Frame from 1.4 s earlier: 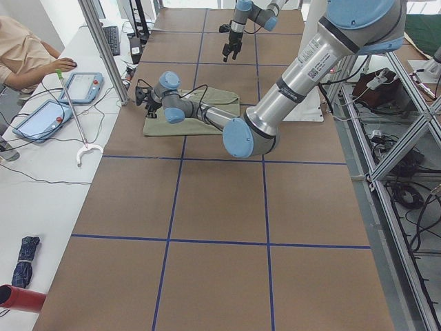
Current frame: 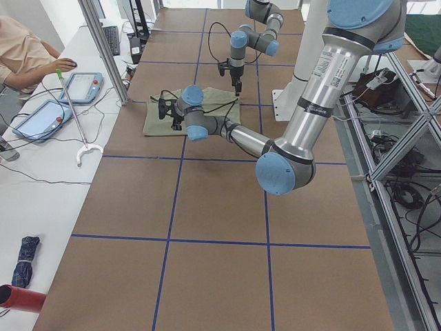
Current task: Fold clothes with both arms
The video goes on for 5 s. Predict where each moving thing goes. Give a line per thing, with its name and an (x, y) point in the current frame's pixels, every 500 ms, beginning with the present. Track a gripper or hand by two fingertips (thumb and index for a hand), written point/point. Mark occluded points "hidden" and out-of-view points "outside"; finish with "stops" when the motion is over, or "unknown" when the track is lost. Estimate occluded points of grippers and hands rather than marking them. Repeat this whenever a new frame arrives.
robot's right gripper: (237, 96)/(234, 87) (237, 101)/(232, 91) (237, 103)/(232, 92) (237, 103)/(232, 92) (236, 90)/(231, 79) (239, 82)/(233, 72) (225, 89)/(220, 79) (210, 99)/(207, 88) (205, 99)/(203, 88) (203, 84)/(200, 74) (195, 86)/(193, 76)

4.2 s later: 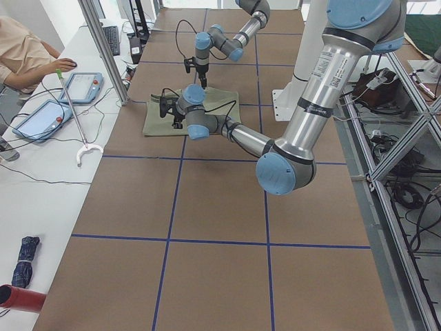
robot's left gripper: (173, 126)/(173, 115) (173, 124)/(173, 114) (174, 124)/(174, 113) (174, 124)/(174, 113) (175, 126)/(175, 109) (175, 126)/(175, 109) (175, 125)/(175, 108) (176, 125)/(175, 108) (177, 121)/(177, 104) (202, 110)/(199, 93) (220, 117)/(215, 101)
robot's right gripper: (203, 91)/(201, 81) (201, 84)/(198, 74) (193, 88)/(191, 78) (208, 88)/(210, 80) (223, 91)/(229, 85) (228, 95)/(235, 89) (228, 96)/(235, 91) (232, 96)/(233, 95) (233, 94)/(233, 94) (236, 90)/(236, 90) (241, 89)/(241, 89)

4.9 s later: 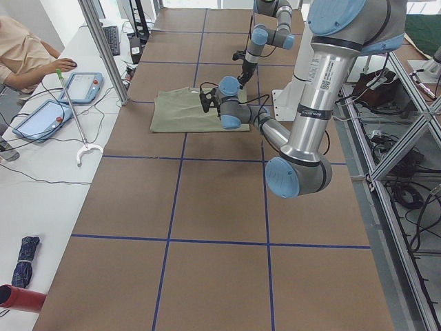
hand on the left: (70, 63)/(76, 64) (67, 61)/(73, 62) (65, 59)/(70, 59) (62, 57)/(66, 57) (59, 56)/(63, 58) (33, 39)/(35, 37) (4, 20)/(3, 13) (23, 38)/(25, 35) (43, 56)/(46, 57) (48, 64)/(52, 65) (41, 64)/(44, 61)
hand on the right: outside outside outside (65, 32)/(70, 30) (71, 36)/(75, 35) (70, 38)/(75, 37) (68, 40)/(72, 37) (64, 43)/(69, 41) (60, 46)/(66, 44) outside outside
robot's left gripper: (218, 116)/(214, 100) (235, 125)/(229, 111) (244, 129)/(238, 117) (248, 129)/(242, 118) (249, 130)/(243, 119) (250, 131)/(244, 121) (249, 130)/(245, 122) (248, 129)/(246, 126) (249, 130)/(246, 125) (247, 127)/(247, 127) (249, 121)/(249, 120)

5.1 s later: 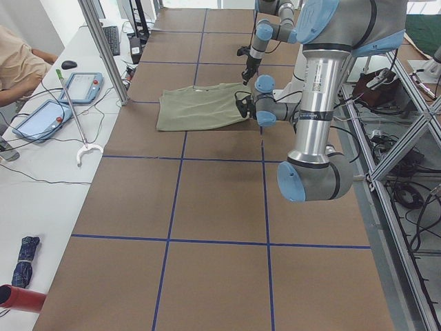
hand on the left: (39, 63)/(43, 61) (36, 72)/(40, 70) (33, 80)/(37, 80) (31, 85)/(34, 86) (32, 81)/(36, 83) (37, 65)/(43, 67) (42, 62)/(48, 63) (43, 59)/(49, 59) (36, 48)/(43, 46) (36, 43)/(42, 41) (42, 44)/(48, 43)
hand on the right: outside outside outside outside outside (33, 50)/(37, 53) (33, 53)/(39, 56) (35, 55)/(41, 59) (38, 52)/(44, 57) (43, 50)/(48, 56) (49, 49)/(54, 54)
robot's left gripper: (250, 118)/(250, 117) (256, 103)/(256, 103) (251, 96)/(251, 96) (217, 96)/(217, 96) (193, 109)/(193, 108) (183, 117)/(183, 117) (173, 123)/(172, 120) (164, 129)/(165, 119) (151, 146)/(155, 136) (139, 174)/(147, 163) (124, 200)/(134, 186)
robot's right gripper: (244, 85)/(245, 85) (256, 79)/(257, 79) (246, 73)/(247, 73) (220, 70)/(220, 70) (195, 79)/(195, 79) (188, 82)/(188, 82) (179, 84)/(183, 82) (172, 72)/(179, 67) (175, 50)/(180, 45) (183, 27)/(184, 21) (194, 16)/(195, 10)

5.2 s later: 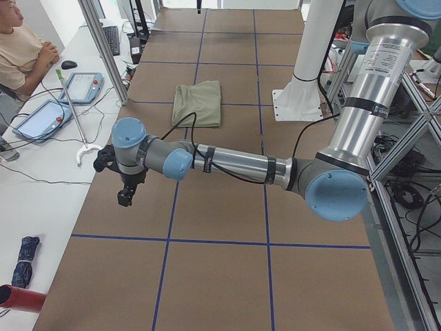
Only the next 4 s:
hand on the left: (45, 45)/(51, 43) (37, 43)/(43, 41) (30, 41)/(35, 39) (26, 40)/(31, 36) (23, 39)/(27, 34) (19, 39)/(24, 34) (18, 37)/(23, 33) (19, 36)/(22, 31) (20, 34)/(22, 30)
hand on the right: (51, 48)/(56, 53) (44, 46)/(49, 51) (37, 44)/(41, 49) (34, 42)/(38, 46) (31, 39)/(35, 43) (26, 39)/(30, 42) (25, 38)/(29, 41) stops
robot's left gripper: (129, 203)/(139, 185) (148, 200)/(160, 180) (154, 191)/(166, 171) (154, 185)/(166, 165) (160, 201)/(171, 180) (165, 202)/(174, 181) (170, 195)/(179, 173) (172, 197)/(181, 175) (177, 218)/(184, 195)
robot's right gripper: (199, 15)/(200, 10) (201, 15)/(202, 10) (203, 15)/(204, 9) (208, 13)/(209, 6) stops

